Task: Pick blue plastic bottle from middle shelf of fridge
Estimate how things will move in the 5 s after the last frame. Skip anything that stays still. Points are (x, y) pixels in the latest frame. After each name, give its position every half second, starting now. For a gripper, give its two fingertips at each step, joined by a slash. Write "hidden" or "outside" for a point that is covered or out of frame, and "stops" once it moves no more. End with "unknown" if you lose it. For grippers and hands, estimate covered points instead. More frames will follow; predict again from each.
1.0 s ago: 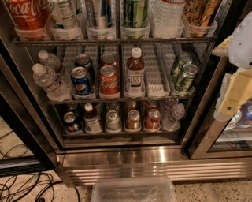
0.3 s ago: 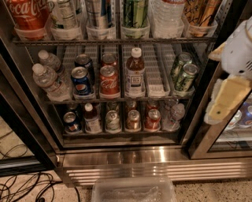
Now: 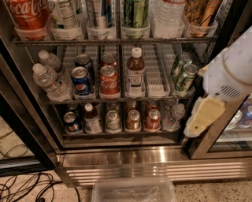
robot gripper with yellow fingers: (189, 135)/(198, 73) (163, 138)/(182, 84) (146, 134)/(167, 81) (138, 135)/(166, 86) (130, 136)/(165, 92) (123, 133)/(164, 93) (118, 117)/(163, 83) (115, 104)/(162, 76) (115, 98)/(163, 72) (115, 93)/(163, 70) (117, 88)/(159, 68)

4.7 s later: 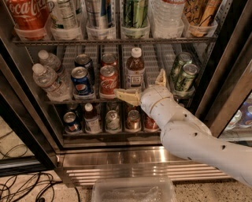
tea bottle with white cap and pale blue label: (135, 74) (135, 74) (135, 74) (136, 74) (137, 73) (137, 73) (136, 72) (135, 70) (138, 67) (142, 66) (142, 70)
robot gripper with yellow fingers: (115, 91)/(162, 69) (118, 86)/(158, 68) (119, 82)/(155, 68) (121, 80)/(150, 69) (125, 79)/(148, 71) (125, 79)/(147, 71) (124, 77)/(147, 68) (122, 73)/(146, 65) (125, 73)/(151, 63) (129, 74)/(155, 63) (128, 78)/(154, 67)

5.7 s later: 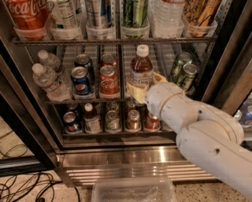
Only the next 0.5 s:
tea bottle with white cap and pale blue label: (141, 76) (133, 99)
robot gripper with yellow fingers: (128, 83)/(153, 73) (120, 104)/(145, 95)

